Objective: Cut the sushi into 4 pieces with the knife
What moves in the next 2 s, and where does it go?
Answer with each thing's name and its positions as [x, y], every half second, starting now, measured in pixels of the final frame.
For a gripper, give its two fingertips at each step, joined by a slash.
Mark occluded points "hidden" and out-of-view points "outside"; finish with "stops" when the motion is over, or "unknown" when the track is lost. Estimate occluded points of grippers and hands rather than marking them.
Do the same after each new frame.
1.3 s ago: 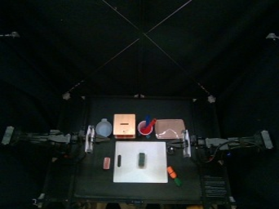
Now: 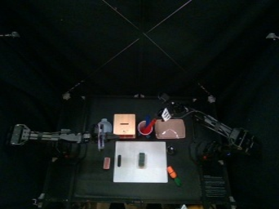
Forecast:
robot's right gripper: [156, 115]/[157, 114] [151, 118]/[155, 113] [150, 120]/[154, 115] [149, 126]/[153, 121] [150, 125]/[153, 122]

